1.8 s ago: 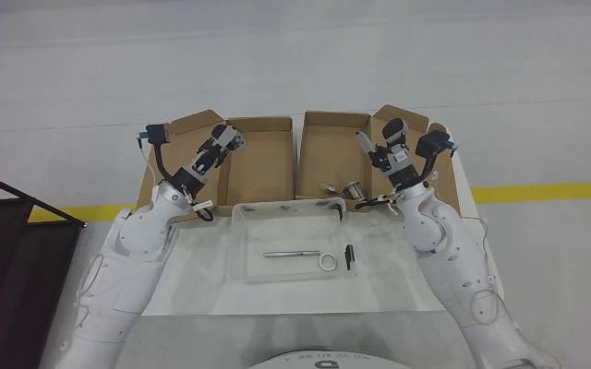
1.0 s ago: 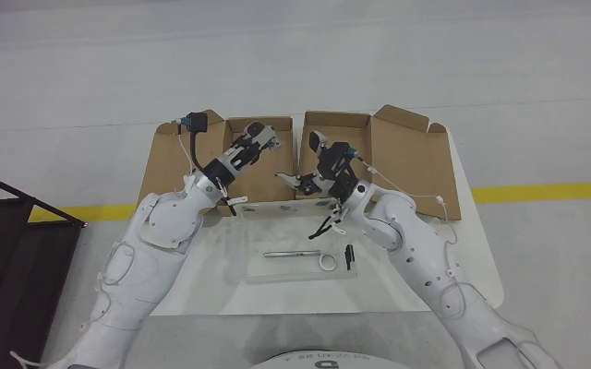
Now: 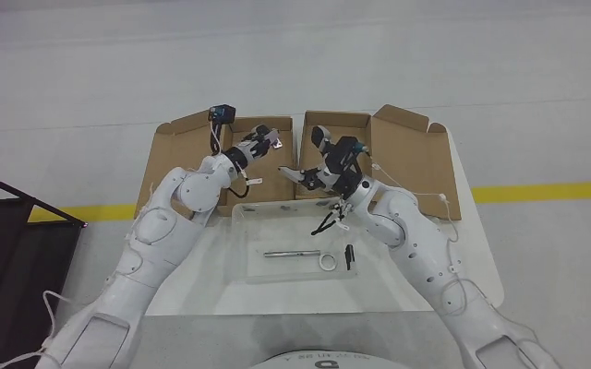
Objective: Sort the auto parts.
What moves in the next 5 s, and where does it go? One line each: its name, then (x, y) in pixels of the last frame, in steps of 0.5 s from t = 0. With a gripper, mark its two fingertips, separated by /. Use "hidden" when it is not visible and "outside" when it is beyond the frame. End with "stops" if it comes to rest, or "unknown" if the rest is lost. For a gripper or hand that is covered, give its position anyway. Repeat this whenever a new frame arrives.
small metal elbow fitting: (276, 142) (263, 155) (262, 158) (260, 161) stops
left gripper: (267, 128)/(277, 133) (257, 144)/(267, 148) (250, 147)/(267, 151) (242, 150)/(267, 154) (242, 153)/(268, 158) (253, 160)/(275, 176) (273, 183)/(288, 214) (289, 203)/(301, 242) (290, 213)/(304, 249) (288, 221)/(299, 250) (288, 229)/(291, 249)
right gripper: (278, 168)/(317, 126) (287, 165)/(328, 125) (290, 167)/(330, 126) (293, 168)/(332, 127) (295, 169)/(334, 128) stops

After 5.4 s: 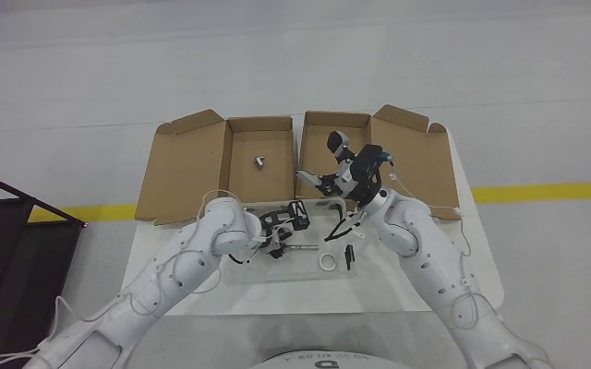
long metal rod: (291, 247) (290, 244) (289, 241) (289, 238) (288, 233) (279, 221) (281, 228) (296, 247) (308, 258) stops
left gripper: (288, 236)/(284, 248) (287, 235)/(283, 246) (286, 234)/(282, 244) (287, 232)/(282, 241) (286, 228)/(283, 236) (277, 213)/(278, 223) (281, 218)/(278, 228) (285, 224)/(281, 232) (292, 230)/(292, 249) (303, 237)/(304, 260) (303, 215)/(310, 246)

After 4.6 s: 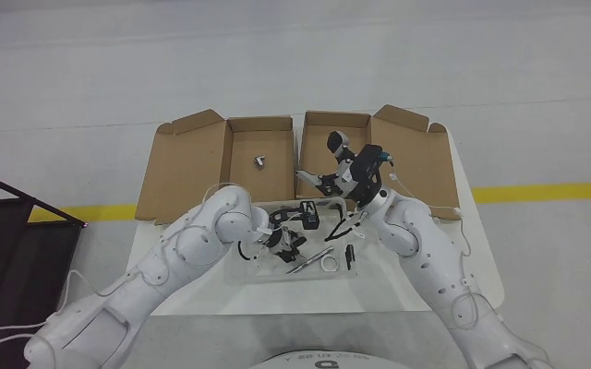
long metal rod: (310, 260) (310, 260) (306, 248) (305, 246) (305, 244) (306, 249) (307, 252) (306, 246) (301, 240) (296, 233) (297, 217)
left gripper: (306, 239)/(307, 261) (302, 209)/(311, 243) (258, 188)/(281, 227) (240, 172)/(269, 205) (222, 156)/(257, 184) stops
right gripper: (296, 173)/(334, 132) (297, 173)/(335, 133) (308, 178)/(341, 137) (298, 205)/(323, 167) (288, 232)/(305, 198) (293, 251)/(303, 219) (298, 264)/(302, 238) (301, 252)/(302, 239) (299, 245)/(299, 236) (295, 236)/(295, 228) (296, 220)/(299, 210)

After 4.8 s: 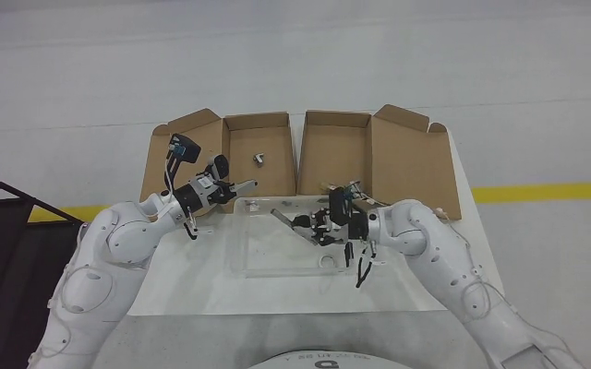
long metal rod: (294, 227) (302, 210) (307, 205) (305, 196) (314, 178) (333, 167) (328, 164) (319, 161) stops
right gripper: (293, 229)/(294, 220) (302, 212)/(306, 202) (307, 206)/(311, 197) (305, 197)/(310, 186) (316, 176)/(321, 165) (334, 163)/(339, 154) (329, 161)/(334, 152) (320, 158)/(325, 149) stops

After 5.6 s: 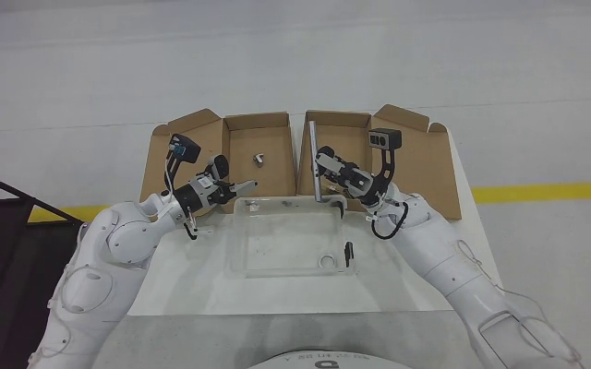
long metal rod: (315, 161) (315, 161) (315, 161) (315, 161) (310, 161) (301, 167) (291, 173) (285, 173) (279, 172) stops
left gripper: (222, 156)/(257, 184) (222, 156)/(257, 184) (222, 156)/(257, 184) (222, 156)/(257, 184) (233, 164)/(262, 190) (251, 164)/(256, 174) (264, 155)/(271, 166) (268, 150)/(274, 159) (272, 146)/(278, 153) (272, 142)/(278, 149) (271, 140)/(277, 147)
right gripper: (316, 158)/(321, 149) (316, 158)/(321, 149) (316, 158)/(321, 149) (316, 158)/(321, 149) (311, 159)/(316, 150) (302, 163)/(306, 156) (291, 170)/(295, 161) (285, 168)/(290, 161) (280, 167)/(284, 160) stops

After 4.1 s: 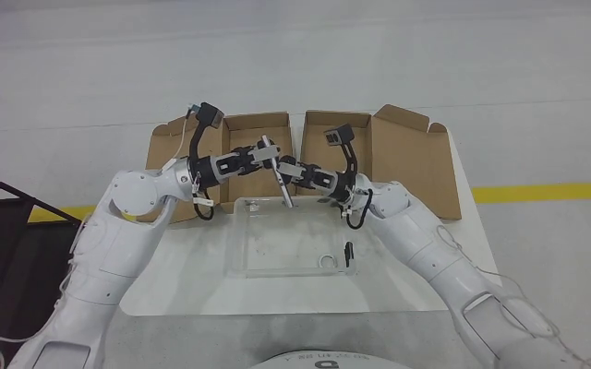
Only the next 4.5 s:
long metal rod: (278, 172) (278, 171) (277, 171) (273, 169) (266, 163) (247, 147) (248, 147) (261, 156) (266, 161) (279, 156)
left gripper: (272, 145)/(279, 151) (272, 142)/(278, 149) (271, 139)/(277, 146) (269, 139)/(275, 145) (263, 137)/(268, 140) (240, 127)/(245, 127) (240, 130)/(245, 129) (251, 138)/(257, 139) (256, 140)/(265, 143) (254, 137)/(270, 135)
right gripper: (279, 167)/(283, 160) (279, 167)/(283, 160) (279, 167)/(283, 160) (279, 171)/(282, 162) (287, 173)/(290, 161) (317, 165)/(322, 153) (327, 163)/(333, 150) stops

